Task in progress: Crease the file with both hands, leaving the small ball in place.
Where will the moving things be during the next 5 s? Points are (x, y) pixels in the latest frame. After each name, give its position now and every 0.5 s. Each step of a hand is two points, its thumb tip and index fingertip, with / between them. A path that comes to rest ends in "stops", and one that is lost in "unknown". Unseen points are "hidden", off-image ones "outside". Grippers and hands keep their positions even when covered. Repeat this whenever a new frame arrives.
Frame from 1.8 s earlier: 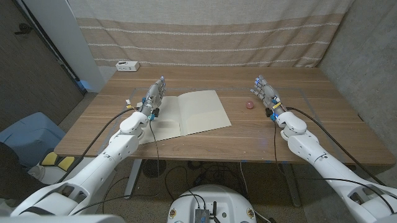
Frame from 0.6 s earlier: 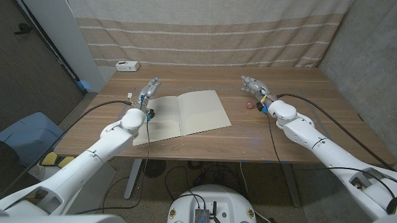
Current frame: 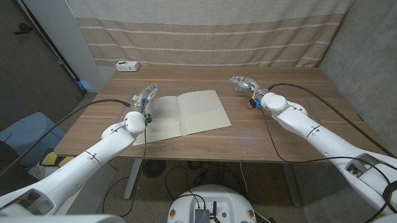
left robot hand: (158, 89)/(155, 85) (159, 94)/(155, 90) (160, 99)/(155, 95) (161, 103)/(156, 100) (161, 105)/(156, 102) (161, 106)/(156, 103) (162, 106)/(157, 103) (163, 105)/(157, 102) (164, 103)/(159, 101) stops
right robot hand: (235, 90)/(231, 78) (227, 89)/(226, 78) (219, 88)/(221, 79) (212, 87)/(216, 79) (209, 90)/(215, 82) (207, 92)/(213, 85) (206, 95)/(212, 88) (205, 97)/(209, 91) (205, 100)/(204, 92) (208, 102)/(202, 91) (210, 102)/(203, 88)

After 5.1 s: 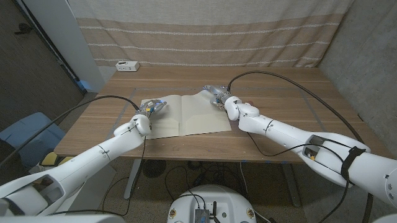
cream paper file folder: (183, 115) (184, 113) (183, 112) (183, 111) (183, 111) (182, 110) (179, 110) (175, 110) (169, 111) (166, 110) (166, 109)
right robot hand: (211, 102)/(203, 88) (207, 96)/(204, 78) (205, 93)/(208, 74) (202, 91)/(207, 72) (201, 88)/(205, 73) (200, 84)/(207, 74) (198, 80)/(205, 76) (196, 73)/(199, 78) (195, 66)/(191, 79) (195, 61)/(183, 74) (188, 61)/(176, 71)

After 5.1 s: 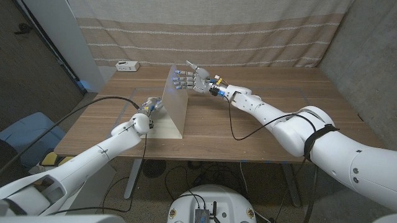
cream paper file folder: (166, 109) (164, 110) (163, 112) (162, 113) (161, 118) stops
left robot hand: (165, 102)/(161, 98) (158, 99)/(154, 95) (146, 91)/(142, 89) (135, 83)/(130, 82) (127, 79)/(126, 77) (138, 84)/(133, 83) (149, 97)/(145, 96) (155, 104)/(153, 103) (157, 108)/(155, 107) stops
right robot hand: (187, 61)/(175, 71) (177, 69)/(167, 76) (173, 76)/(166, 83) (169, 83)/(164, 90) (166, 87)/(163, 94) (167, 90)/(164, 94) (173, 92)/(169, 95) (176, 94)/(172, 96) (178, 97)/(176, 99) stops

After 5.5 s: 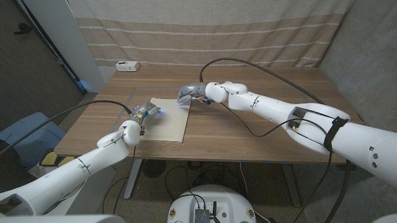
left robot hand: (159, 108)/(157, 107) (161, 108)/(158, 107) (161, 108)/(158, 107) (161, 107)/(158, 107) (161, 107)/(159, 106) (162, 106)/(159, 105) (163, 106)/(160, 105) (163, 105)/(160, 105) (164, 105)/(161, 104) (164, 97)/(164, 95) (165, 89)/(166, 83)
right robot hand: (179, 100)/(177, 102) (179, 102)/(176, 103) (183, 108)/(181, 110) (183, 109)/(181, 111) (184, 110)/(181, 111) (183, 112)/(180, 114) (182, 117)/(179, 120) (181, 121)/(178, 123) (181, 121)/(178, 124) (180, 111)/(177, 112) (185, 97)/(181, 95)

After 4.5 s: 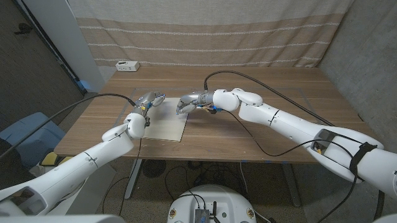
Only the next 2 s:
left robot hand: (164, 97)/(164, 95) (165, 89)/(166, 83) (165, 86)/(166, 78) (165, 83)/(166, 74) (165, 81)/(164, 73)
right robot hand: (180, 111)/(177, 112) (185, 97)/(181, 95) (195, 88)/(188, 86) (201, 84)/(196, 77) (205, 81)/(203, 70)

